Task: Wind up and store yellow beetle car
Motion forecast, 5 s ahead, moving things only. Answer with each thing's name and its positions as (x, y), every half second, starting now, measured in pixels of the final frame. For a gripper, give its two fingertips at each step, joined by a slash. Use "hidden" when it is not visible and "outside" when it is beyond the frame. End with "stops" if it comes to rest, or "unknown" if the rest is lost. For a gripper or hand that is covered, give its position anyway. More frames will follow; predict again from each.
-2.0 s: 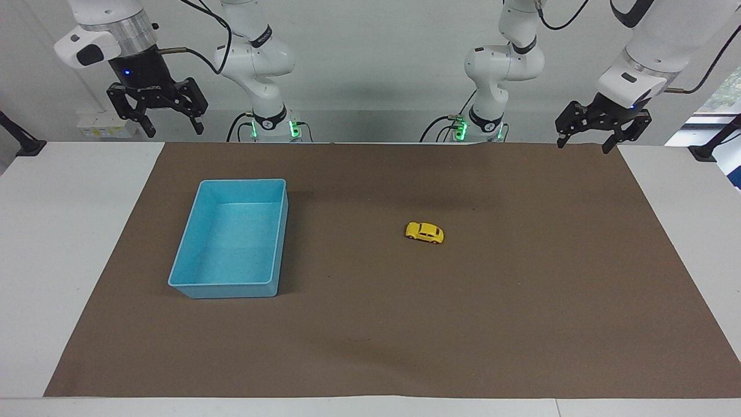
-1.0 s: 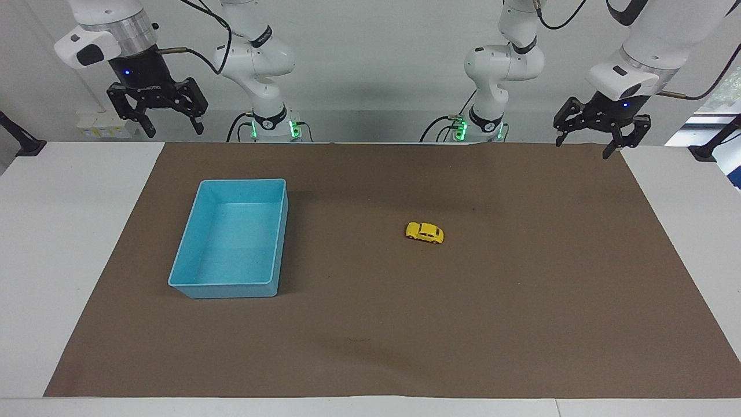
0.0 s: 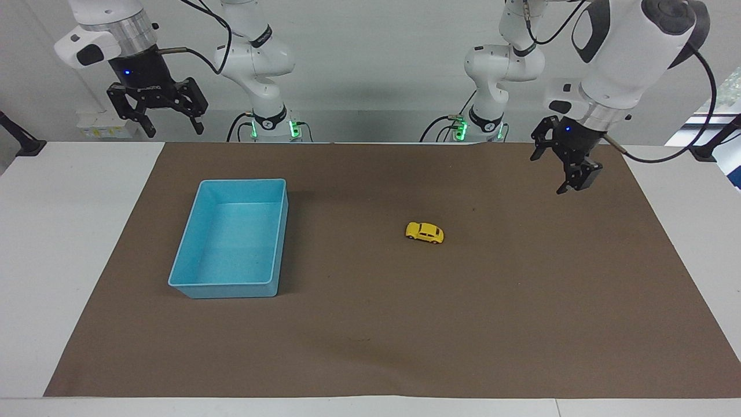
yellow beetle toy car: (425, 233) (425, 233) (425, 233) (425, 233) (425, 233) (425, 233) (424, 232) (427, 233) (446, 236) (466, 240) (477, 242)
robot's left gripper: (536, 160)/(561, 190) (503, 193)/(518, 223) (460, 217)/(469, 244) (434, 217)/(439, 242) (426, 216)/(429, 241) (425, 219)/(428, 240) (424, 224)/(426, 237) (427, 225)/(430, 237) (446, 229)/(449, 241) (465, 232)/(469, 245) (477, 234)/(481, 247)

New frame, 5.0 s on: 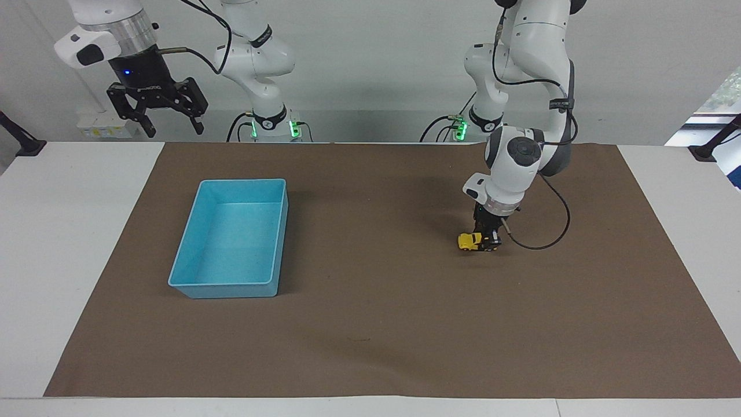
yellow beetle toy car: (477, 242) (471, 242) (401, 239) (309, 237) stops
robot's left gripper: (477, 234)/(481, 247) (481, 231)/(488, 250) (497, 221)/(516, 247) (529, 221)/(566, 239) (545, 200)/(586, 203) (565, 168)/(605, 168) (565, 163)/(605, 163) stops
robot's right gripper: (154, 134)/(199, 132) (154, 134)/(199, 132) (154, 134)/(199, 132) (157, 133)/(203, 128) (222, 133)/(260, 116) (233, 147)/(266, 125) (266, 179)/(291, 154) (278, 213)/(294, 185) (304, 221)/(314, 192) (308, 235)/(316, 208) (310, 250)/(316, 223)

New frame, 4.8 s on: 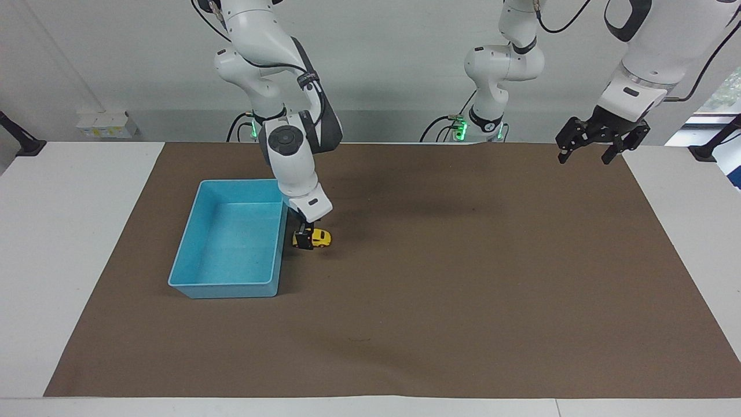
yellow beetle toy car: (311, 237) (311, 237) (311, 239) (314, 239) (315, 233) (291, 223) (263, 222) (239, 221) (241, 227) (244, 233) (245, 234)
robot's right gripper: (310, 248)/(316, 221) (309, 249)/(314, 225) (311, 245)/(313, 231) (314, 243)/(316, 232) (316, 239)/(318, 227) (287, 227)/(290, 215) (243, 228)/(247, 215) (238, 225)/(242, 213) (241, 230)/(244, 219) (243, 237)/(246, 225) (241, 243)/(247, 220)

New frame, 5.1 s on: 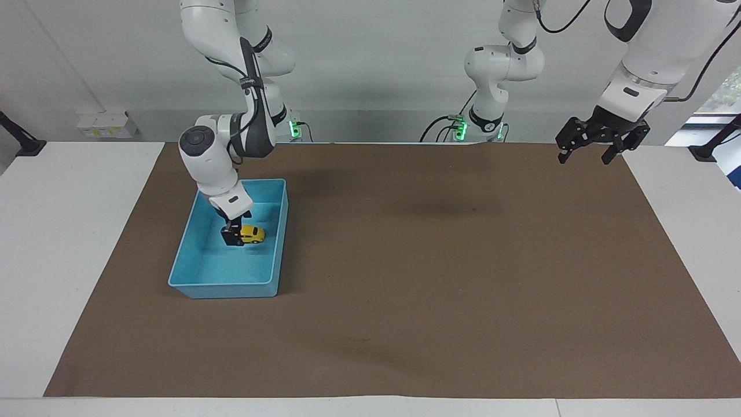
robot's right gripper: (241, 244)/(247, 219) (235, 241)/(242, 213) (218, 228)/(234, 199) (198, 201)/(227, 175) (184, 179)/(223, 159) (167, 161)/(211, 154) (171, 149)/(212, 152) (168, 142)/(209, 145) stops

